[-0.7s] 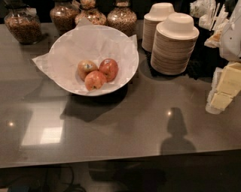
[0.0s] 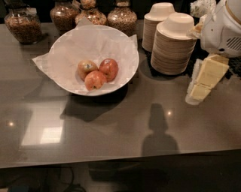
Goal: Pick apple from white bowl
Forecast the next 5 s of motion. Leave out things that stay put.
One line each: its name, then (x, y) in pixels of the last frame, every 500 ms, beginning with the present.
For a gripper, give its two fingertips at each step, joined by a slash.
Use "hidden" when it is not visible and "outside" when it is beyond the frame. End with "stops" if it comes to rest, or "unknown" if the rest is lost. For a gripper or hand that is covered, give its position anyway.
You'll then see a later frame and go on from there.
robot gripper with yellow fingers: (192, 101)/(188, 36) (172, 93)/(168, 28) (151, 85)/(148, 20) (130, 77)/(126, 11) (112, 66)/(107, 17) (99, 58)/(95, 31) (96, 63)/(93, 40) (96, 72)/(93, 47) (98, 77)/(95, 53) (99, 83)/(97, 59) (98, 88)/(96, 65)

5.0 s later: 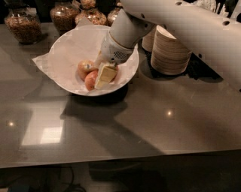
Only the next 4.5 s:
red apple: (96, 81) (95, 81) (94, 83) (94, 83) (94, 83) (94, 83) (93, 79) (93, 71) (99, 67) (103, 66)
robot gripper with yellow fingers: (98, 88)/(96, 65) (96, 89)/(94, 68) (95, 91)/(92, 71) (95, 92)/(92, 71) (95, 92)/(92, 72) (95, 92)/(92, 72) (94, 89)/(91, 67) (95, 83)/(90, 59) (102, 79)/(94, 54) (108, 79)/(98, 52)

